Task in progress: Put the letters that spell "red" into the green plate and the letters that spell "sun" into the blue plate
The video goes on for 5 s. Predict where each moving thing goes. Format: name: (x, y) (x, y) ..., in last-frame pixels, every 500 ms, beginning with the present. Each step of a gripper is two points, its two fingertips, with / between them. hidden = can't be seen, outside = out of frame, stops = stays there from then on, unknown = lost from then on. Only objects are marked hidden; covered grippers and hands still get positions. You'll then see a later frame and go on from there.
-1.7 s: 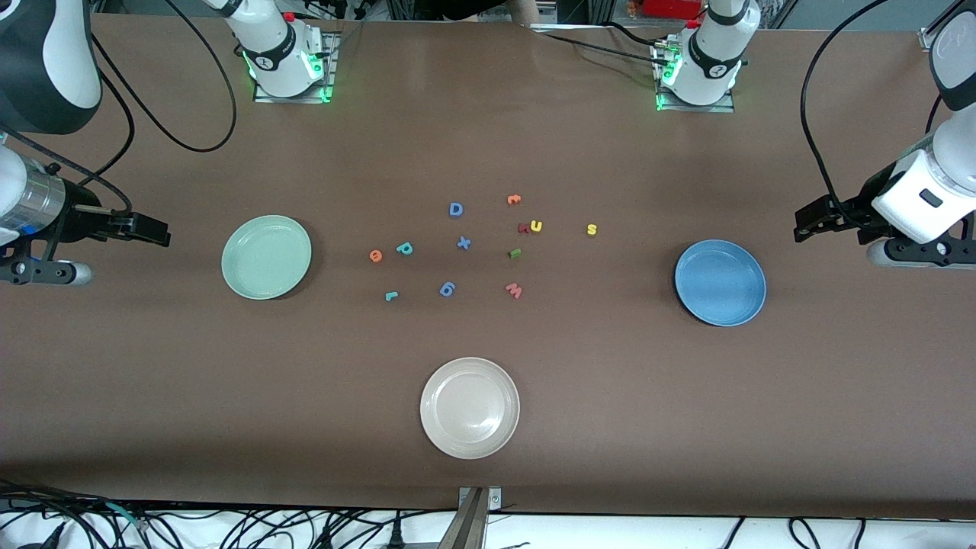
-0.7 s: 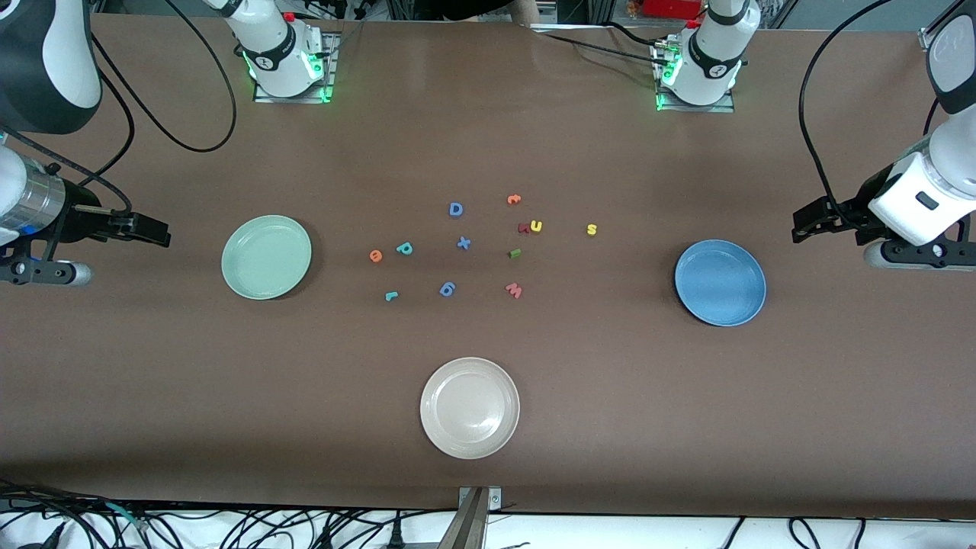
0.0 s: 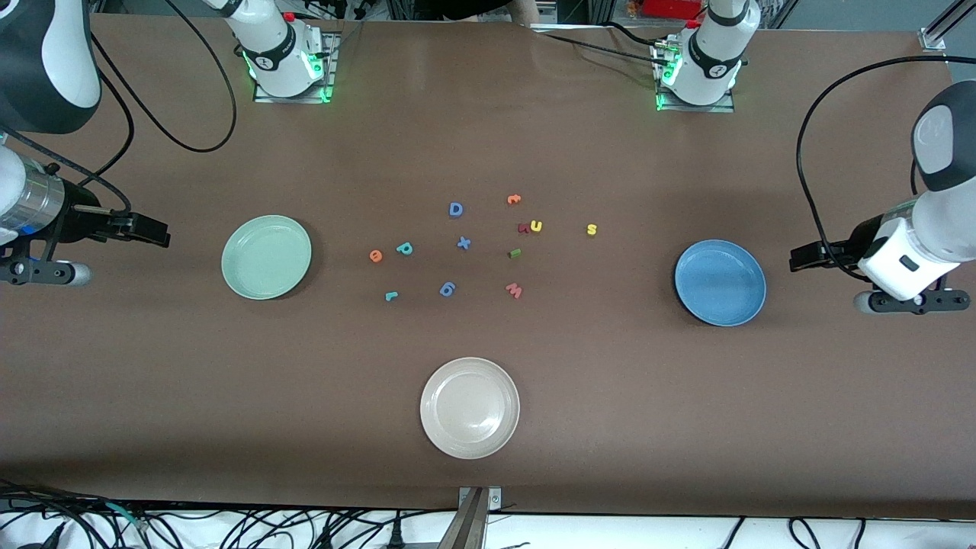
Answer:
robot's left gripper: (792, 265)/(845, 264) (795, 267)/(847, 265) (809, 239)/(865, 238) (809, 229)/(866, 229) stops

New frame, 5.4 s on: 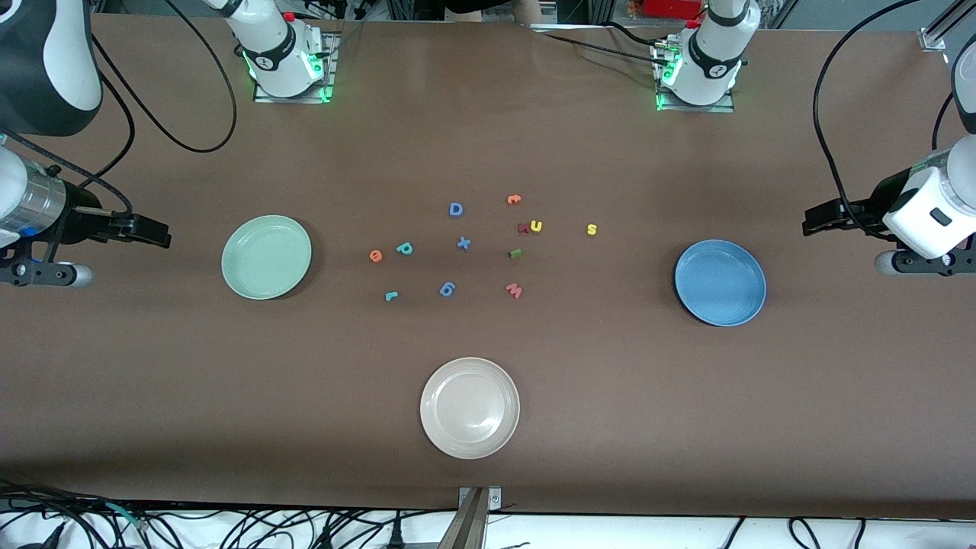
robot's left gripper: (806, 229)/(863, 229) (788, 230)/(844, 232) (707, 257)/(757, 264) (623, 256)/(669, 264) (574, 228)/(615, 236) (572, 223)/(611, 228) (566, 228)/(604, 234) (569, 227)/(605, 235) (575, 230)/(599, 235) stops
robot's right gripper: (111, 238)/(167, 242) (111, 238)/(167, 242) (107, 237)/(163, 243) (108, 237)/(164, 242) (132, 236)/(185, 248) (227, 251)/(274, 268) (294, 264)/(333, 287) (343, 261)/(374, 289) (355, 253)/(382, 281) (365, 244)/(390, 271) (365, 240)/(390, 267)

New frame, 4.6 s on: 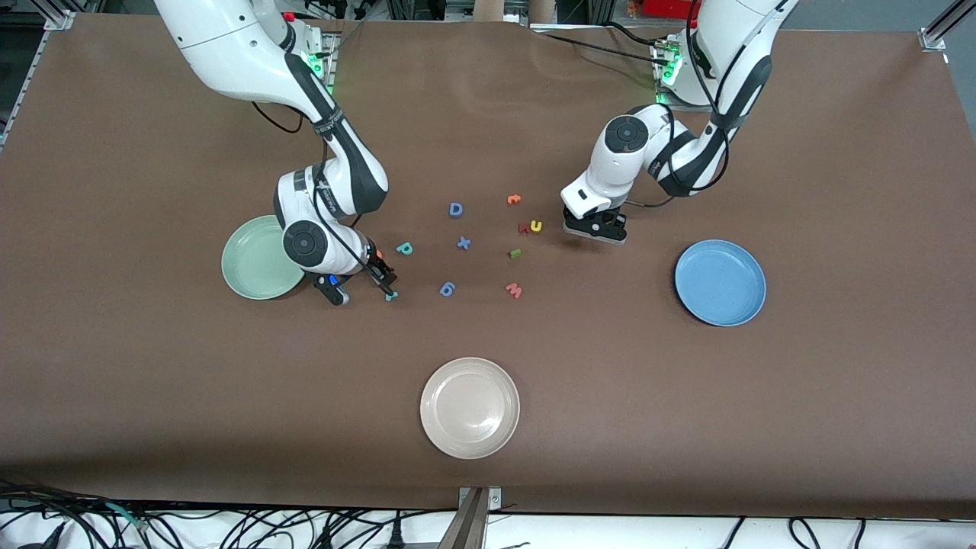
orange letter e: (375, 255) hidden hidden hidden hidden hidden hidden hidden hidden hidden (256, 258)
robot's left gripper: (581, 232)/(591, 235) (581, 232)/(592, 235) (587, 236)/(597, 238) (598, 246)/(607, 247) (630, 265)/(640, 266) (714, 283)/(725, 285) (703, 290)/(730, 297) (619, 276)/(660, 285) (544, 253)/(586, 262) (501, 235)/(536, 251) (499, 248)/(533, 264)
robot's right gripper: (365, 243)/(390, 270) (366, 241)/(390, 267) (367, 241)/(390, 266) (375, 248)/(398, 273) (367, 240)/(389, 265) (369, 244)/(387, 264) (371, 250)/(383, 262) (368, 254)/(375, 263) (315, 253)/(324, 262) (256, 247)/(266, 253) (256, 242)/(266, 248)

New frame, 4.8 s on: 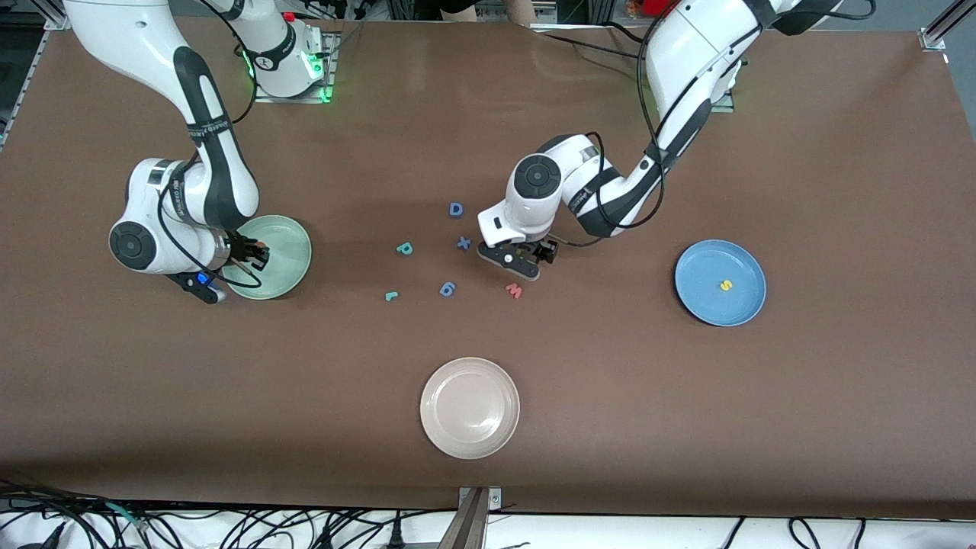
robot's left gripper: (502, 242)/(536, 258) (498, 249)/(533, 265) (496, 246)/(529, 263) (494, 244)/(527, 260) (494, 241)/(526, 257) (498, 245)/(521, 255) (505, 249)/(512, 252) (508, 253)/(512, 254) (547, 271)/(551, 272) (628, 291)/(632, 292) (705, 284)/(709, 286)
robot's right gripper: (256, 244)/(266, 250) (258, 239)/(268, 245) (261, 235)/(271, 242) (246, 237)/(276, 259) (278, 259)/(306, 287) (343, 277)/(364, 311) (380, 286)/(398, 319) (386, 278)/(403, 309) (388, 280)/(400, 302) (393, 289)/(395, 293) (385, 291)/(387, 295)

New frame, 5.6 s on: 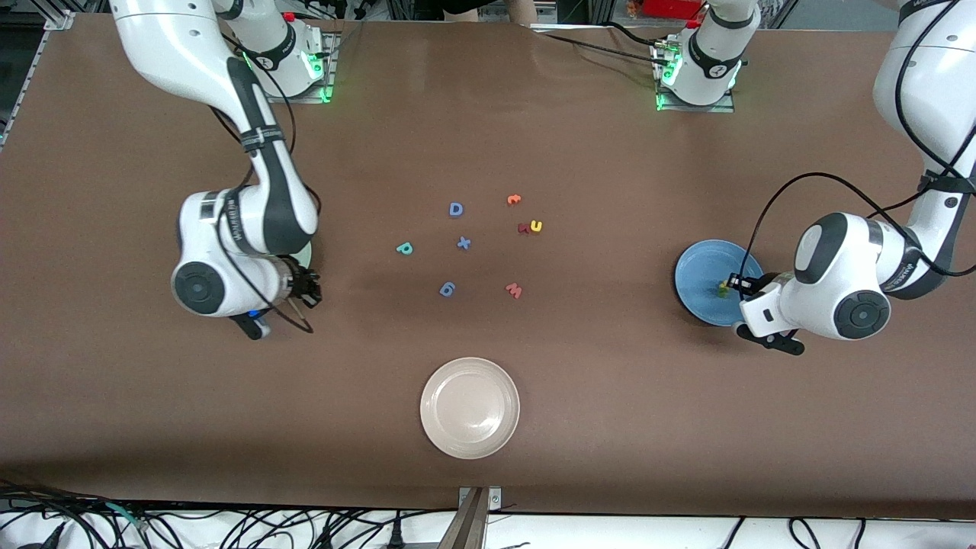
robot's left gripper: (733, 282)/(750, 287) (728, 286)/(770, 293) (664, 275)/(707, 285) (591, 252)/(634, 252) (582, 264)/(614, 239) (583, 279)/(599, 244) (568, 255)/(573, 217) (554, 238)/(557, 202) (542, 238)/(546, 203) (536, 244)/(539, 209) (538, 246)/(540, 212)
robot's right gripper: (312, 274)/(315, 277) (238, 259)/(242, 262) (246, 252)/(249, 254) (246, 249)/(250, 252) (235, 246)/(260, 263) (273, 248)/(301, 277) (352, 246)/(372, 279) (396, 236)/(415, 266) (398, 232)/(416, 259) stops

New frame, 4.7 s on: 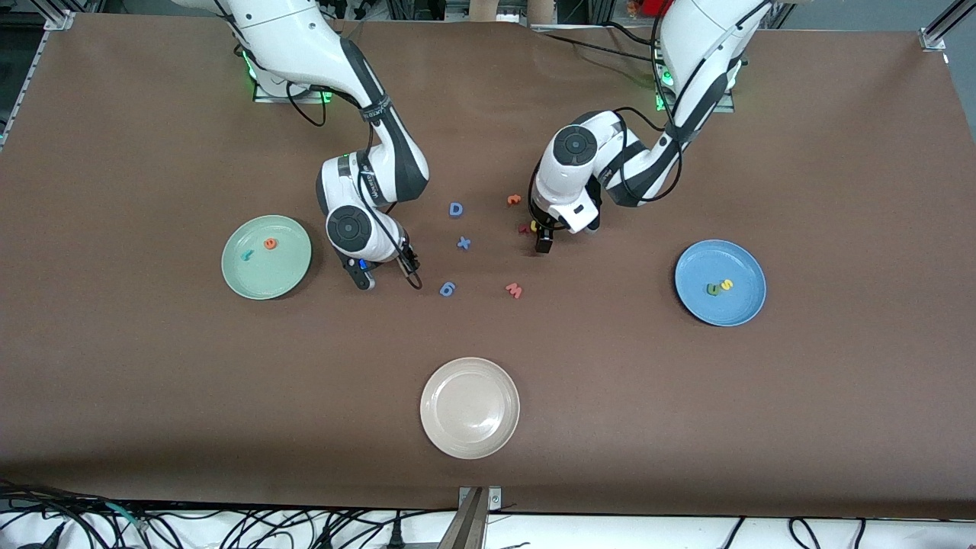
teal letter d: hidden hidden hidden hidden (331, 241) (283, 249) (287, 253) (291, 258) stops
yellow letter n: (535, 226) hidden hidden hidden hidden hidden hidden hidden hidden hidden (740, 305)
robot's left gripper: (537, 246)/(539, 211) (536, 246)/(538, 212) (533, 246)/(534, 212) (533, 246)/(535, 213) (533, 243)/(534, 218) (533, 241)/(533, 231) (542, 252)/(542, 242) (573, 268)/(575, 258) (644, 286)/(650, 277) (704, 291)/(714, 285) (719, 290)/(747, 283)
robot's right gripper: (401, 237)/(413, 256) (401, 237)/(413, 256) (402, 241)/(409, 251) (393, 240)/(400, 251) (326, 235)/(335, 245) (271, 245)/(281, 254) (287, 252)/(297, 261) (279, 247)/(302, 268) (242, 242)/(272, 270) (168, 226)/(208, 253) (160, 226)/(201, 249)

